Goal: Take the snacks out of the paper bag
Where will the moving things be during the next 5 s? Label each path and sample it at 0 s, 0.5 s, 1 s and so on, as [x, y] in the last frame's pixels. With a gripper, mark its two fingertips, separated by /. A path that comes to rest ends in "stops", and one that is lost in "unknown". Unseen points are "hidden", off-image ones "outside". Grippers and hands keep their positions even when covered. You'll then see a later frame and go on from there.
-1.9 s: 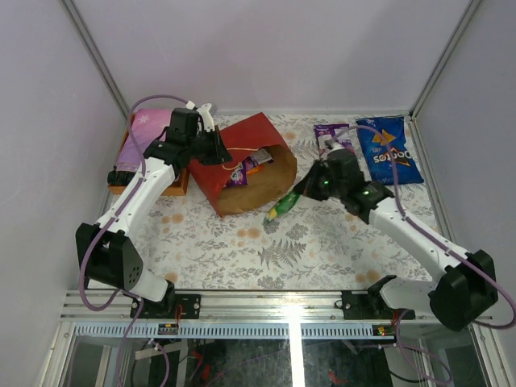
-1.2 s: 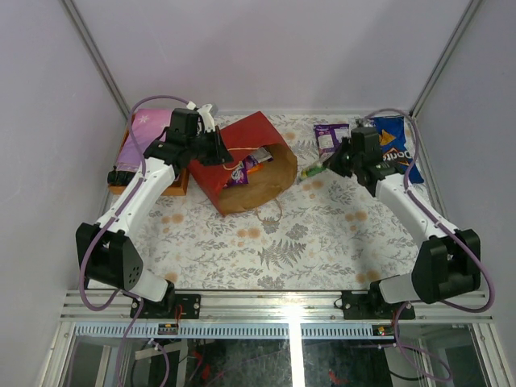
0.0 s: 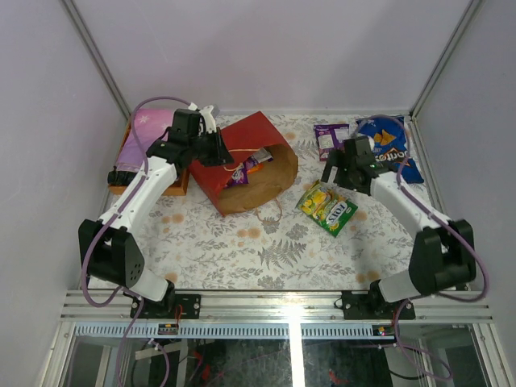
green and yellow Fox's packet: [327, 208] [327, 207] [335, 189] [341, 169] [345, 168] stops
robot's right gripper: [324, 179]/[349, 187] [307, 209]/[332, 208] [324, 188]/[345, 198] [327, 161]/[345, 175] [331, 156]/[350, 171] [323, 156]/[342, 170] [260, 187]/[279, 187] [239, 189]/[260, 186] [222, 194]/[240, 195] [247, 176]/[258, 184] [234, 159]/[242, 165]

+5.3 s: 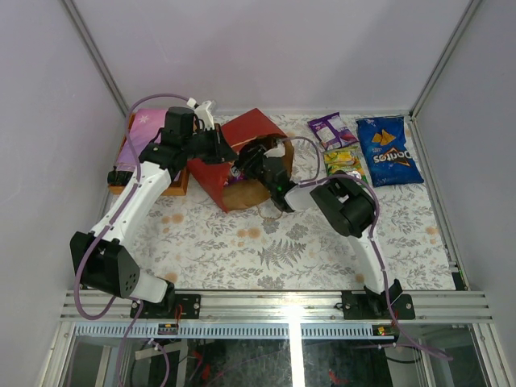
teal Fox's packet: hidden [233, 179] [279, 177] [294, 153] [304, 138] [304, 143] [309, 137] [311, 137] [282, 109] [284, 115] [295, 131]
robot's right gripper: [231, 156]/[235, 159] [233, 169]/[233, 169] [285, 165]/[285, 165] [331, 140]/[331, 140] [306, 124]/[306, 124] [315, 131]/[315, 131] [320, 125]/[320, 125] [329, 121]/[329, 121] [290, 89]/[290, 89] [291, 99]/[291, 99] [309, 123]/[309, 123]

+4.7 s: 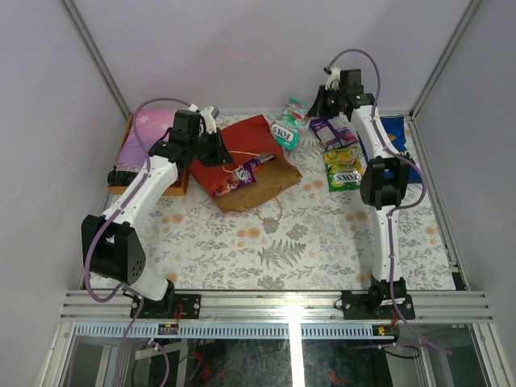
teal Fox's packet: [291, 123] [297, 134] [318, 132] [308, 117] [279, 71] [261, 77] [255, 123] [270, 137] [292, 142] [301, 150] [302, 153]
robot's left gripper: [234, 160]/[234, 160] [234, 160]/[234, 160] [233, 160]/[233, 160] [232, 160]/[232, 160] [230, 159]/[230, 159] [230, 157]/[230, 157] [230, 158]/[230, 158] [230, 159]/[230, 159] [228, 158]/[228, 158] [225, 158]/[225, 158] [223, 158]/[223, 158]
robot's right gripper: [307, 113]/[307, 113] [309, 121]/[309, 121] [333, 118]/[333, 118] [333, 117]/[333, 117] [291, 56]/[291, 56] [252, 82]/[252, 82] [263, 121]/[263, 121] [293, 132]/[293, 132] [306, 154]/[306, 154] [289, 171]/[312, 168] [285, 121]/[308, 114]

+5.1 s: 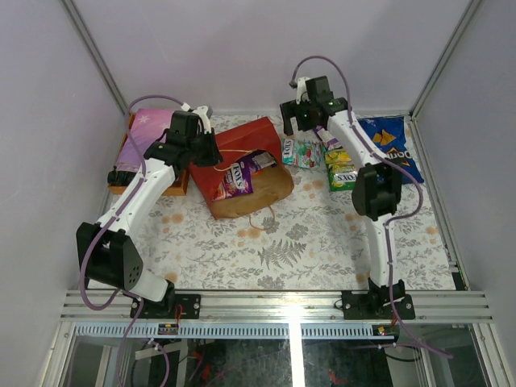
red paper bag: [242, 168] [239, 171] [236, 172] [227, 173] [214, 175] [214, 172] [218, 168] [229, 164] [237, 160] stops
teal Fox's packet: [302, 153] [301, 155] [300, 147] [297, 146] [294, 147] [293, 145] [293, 145] hidden [298, 145] stops
purple Fox's berries packet: [232, 180] [230, 180] [225, 180] [215, 177] [202, 173] [202, 173] [210, 169] [220, 166] [232, 168] stops
purple and pink candy packet: [260, 163] [259, 164] [255, 167] [239, 173] [214, 182] [215, 181] [225, 174] [237, 162] [246, 155] stops
orange snack packet: hidden hidden [252, 177] [237, 183] [213, 192] [213, 193] [224, 187] [238, 175] [248, 168] [248, 168] hidden
robot's left gripper: [222, 158]/[222, 158] [218, 157]/[218, 157] [211, 155]/[211, 155] [204, 128]/[204, 128] [194, 106]/[194, 106] [195, 103]/[195, 103] [197, 103]/[197, 103] [225, 111]/[225, 111] [226, 115]/[226, 115] [223, 119]/[223, 119] [220, 122]/[220, 122]
robot's right gripper: [285, 131]/[307, 124] [287, 155]/[307, 149] [281, 142]/[300, 135] [290, 120]/[312, 116] [266, 151]/[287, 145] [264, 179]/[284, 176] [264, 167]/[274, 171] [261, 140]/[270, 146] [260, 122]/[270, 126] [297, 135]/[312, 144] [239, 175]/[253, 180]

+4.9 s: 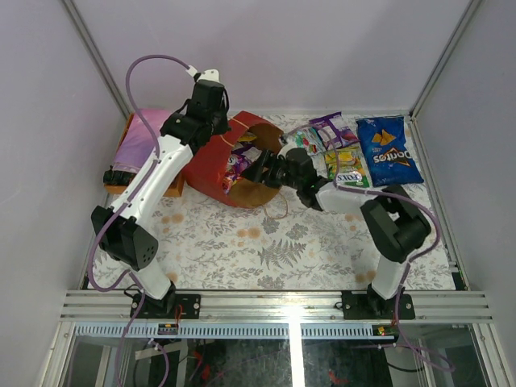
purple Fox's berries packet: [235, 169] [234, 169] hidden hidden hidden [243, 172] [252, 180] [252, 181] [269, 184] [293, 190] [308, 193]
robot's left gripper: [220, 122]/[220, 122] [220, 123]/[220, 123] [222, 125]/[222, 125] [222, 126]/[222, 126] [222, 127]/[222, 127] [218, 127]/[218, 127] [216, 130]/[216, 130] [215, 131]/[215, 131] [213, 134]/[213, 134] [217, 137]/[217, 137] [216, 141]/[216, 141]
robot's right gripper: [241, 173]/[254, 177] [231, 168]/[241, 173] [222, 160]/[232, 165] [220, 163]/[230, 168] [226, 172]/[226, 172] [247, 171]/[247, 171] [256, 176]/[269, 185] [259, 182]/[259, 182] [287, 178]/[287, 178] [314, 188]/[315, 189] [313, 177]/[338, 174]

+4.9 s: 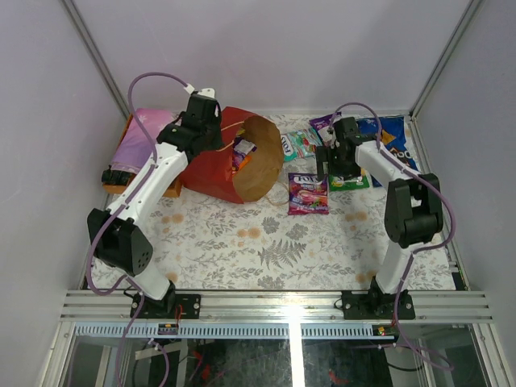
purple Fox's berries packet: [308, 193] [308, 192] [308, 185] [309, 177] stops
purple and pink candy packet: [244, 150] [244, 150] [244, 150] [244, 150] [244, 150] [243, 150] [243, 151] [240, 150] [242, 152] [256, 185] [304, 211]
yellow snack packet: [239, 133] [239, 133] [239, 133] [239, 133] [239, 133] [239, 133] [239, 133] hidden [238, 135] [239, 141] [241, 145]
robot's right gripper: [318, 180]/[342, 179] [292, 206]/[317, 201] [290, 198]/[313, 194] [297, 183]/[322, 177] [275, 159]/[297, 164] [261, 159]/[271, 174] [241, 148]/[247, 162] [236, 150]/[240, 159] [237, 153]/[237, 153] [248, 172]/[248, 172] [322, 201]/[322, 201]

